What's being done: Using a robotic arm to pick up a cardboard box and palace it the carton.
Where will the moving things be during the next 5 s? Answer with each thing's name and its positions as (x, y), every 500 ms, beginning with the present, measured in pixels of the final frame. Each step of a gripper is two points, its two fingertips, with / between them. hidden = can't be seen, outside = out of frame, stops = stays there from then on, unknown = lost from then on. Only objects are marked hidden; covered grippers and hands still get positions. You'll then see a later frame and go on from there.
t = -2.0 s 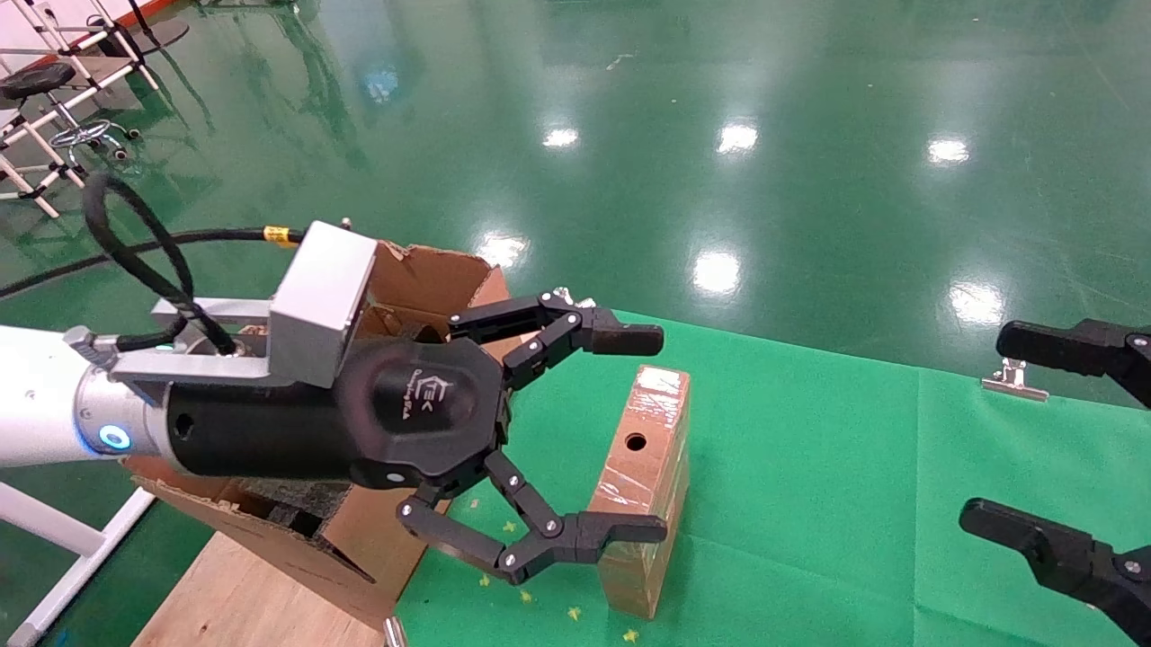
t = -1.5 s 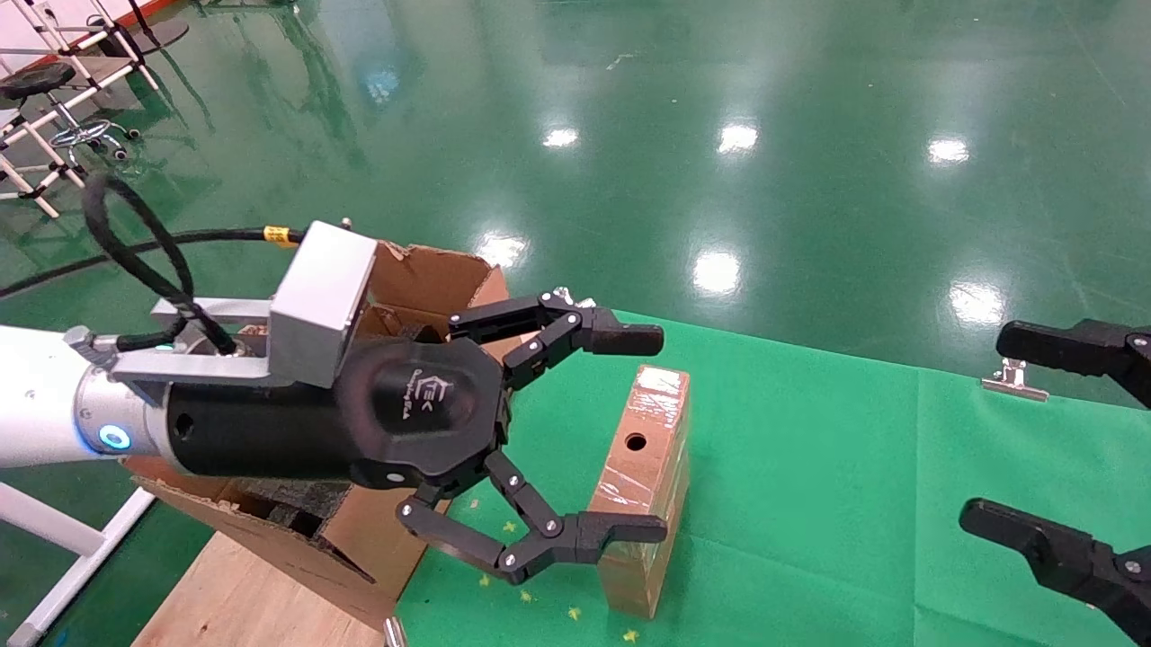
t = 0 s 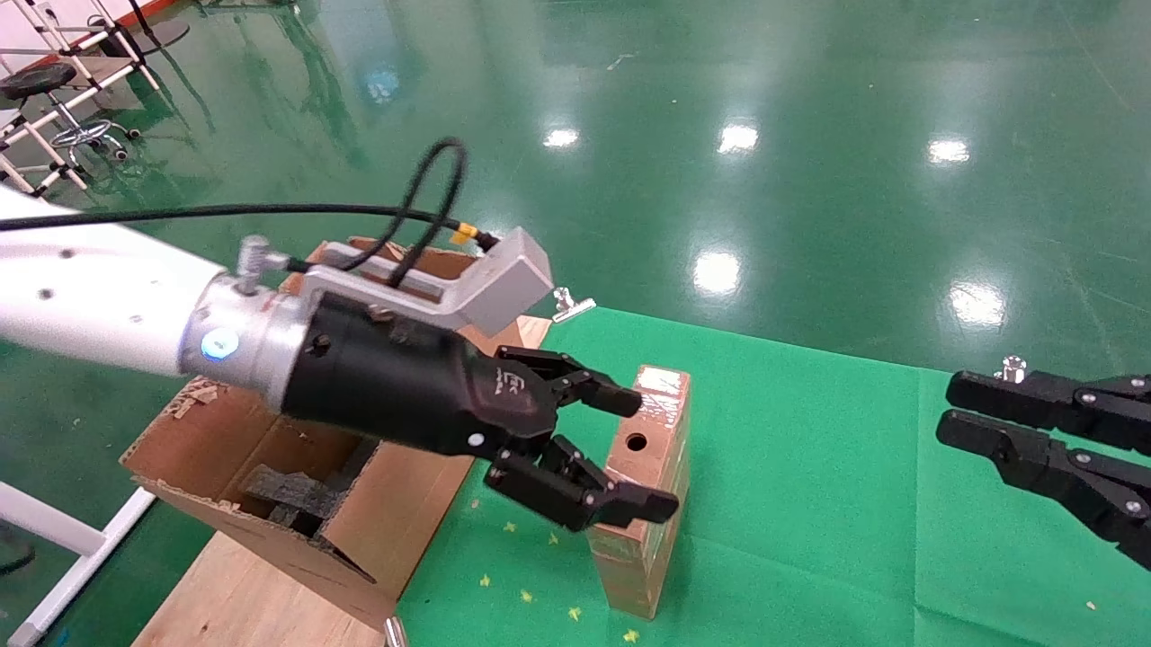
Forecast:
small taped cardboard box: (638, 489) (638, 489) (638, 489) (638, 489) (638, 489) (640, 489) (646, 493) (561, 400) (452, 281) (347, 204) (254, 290)
robot's left gripper: (669, 536)/(650, 438) (681, 486)/(638, 420) (688, 478)/(635, 420) (698, 499)/(639, 442) (714, 508)/(653, 451) (716, 506)/(659, 452) (708, 500)/(668, 462) (687, 452)/(667, 435) (562, 230)/(547, 222) (350, 185)/(336, 179) (263, 273)/(251, 267)

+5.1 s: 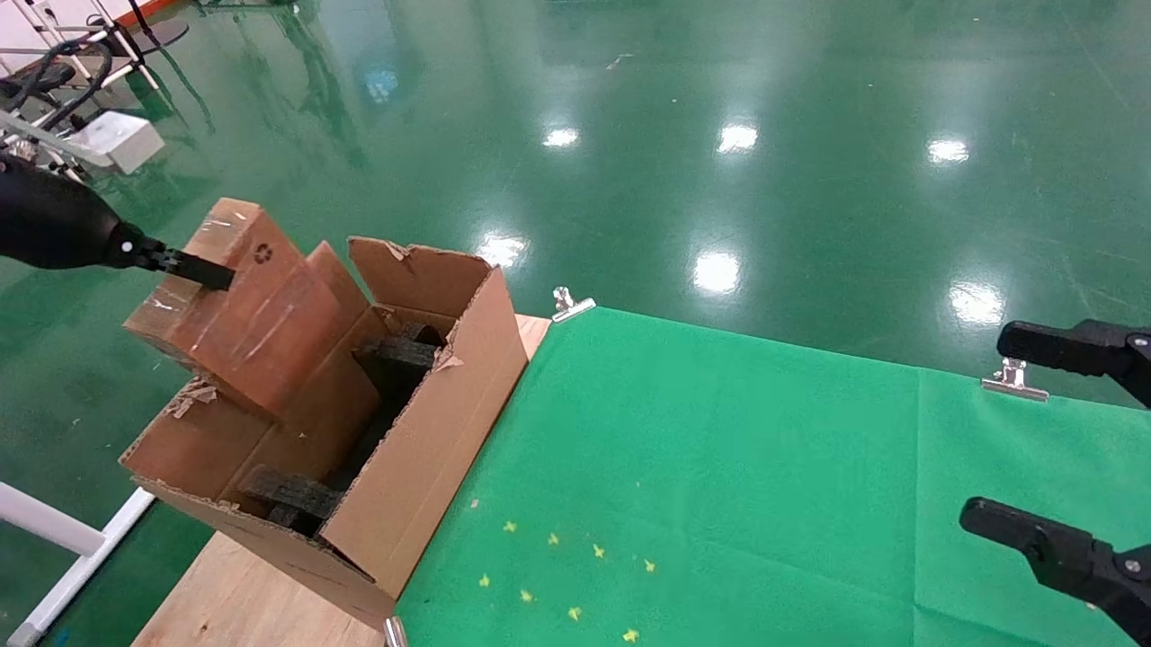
small taped cardboard box: (236, 307) (241, 311) (252, 336) (263, 376) (268, 390) (279, 401) (299, 411) (311, 419) (313, 421) (313, 421) (332, 440)
robot's left gripper: (255, 281)/(242, 274) (260, 288)/(248, 282) (266, 315)/(255, 310) (259, 355)/(248, 350) (259, 369)/(248, 363) (280, 385)/(270, 380) (304, 400)/(295, 395) (319, 414)/(310, 410) (323, 417)/(314, 413) (322, 416)/(307, 410) (330, 401)/(296, 388)

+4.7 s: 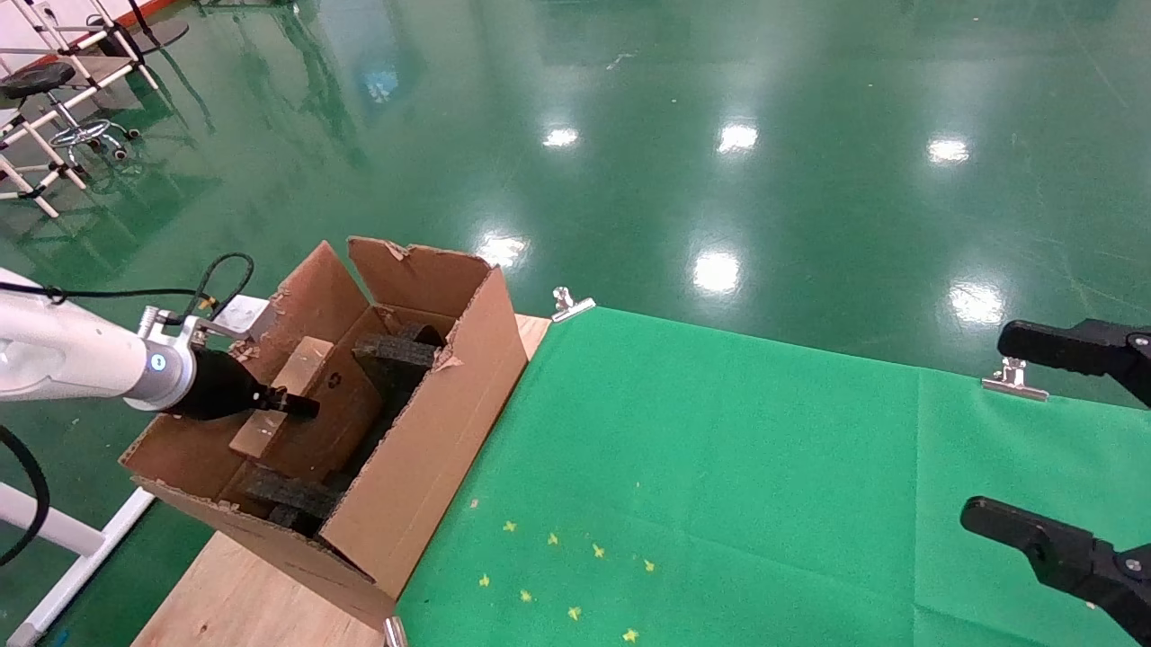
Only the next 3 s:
small taped cardboard box: (313, 421) (345, 453) (358, 465) stops
robot's left gripper: (323, 414)/(302, 405) (343, 378)/(302, 363) (432, 272)/(386, 267) (543, 218)/(501, 226) (555, 228)/(513, 231) (599, 264)/(563, 243) (633, 323)/(605, 268)

